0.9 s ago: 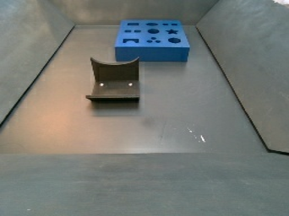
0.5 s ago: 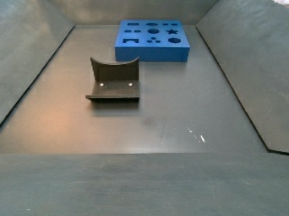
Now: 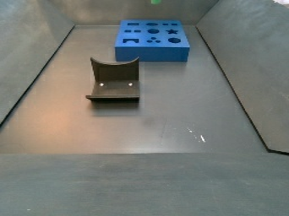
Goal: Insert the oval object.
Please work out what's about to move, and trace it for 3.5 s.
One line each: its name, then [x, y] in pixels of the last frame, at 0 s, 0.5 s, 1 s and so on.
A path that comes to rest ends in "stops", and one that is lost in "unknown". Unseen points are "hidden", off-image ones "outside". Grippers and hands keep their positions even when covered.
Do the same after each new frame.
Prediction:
green oval peg: [156, 1] [157, 4] [158, 6] [159, 7] [155, 8] [153, 10] [152, 12] [151, 14]

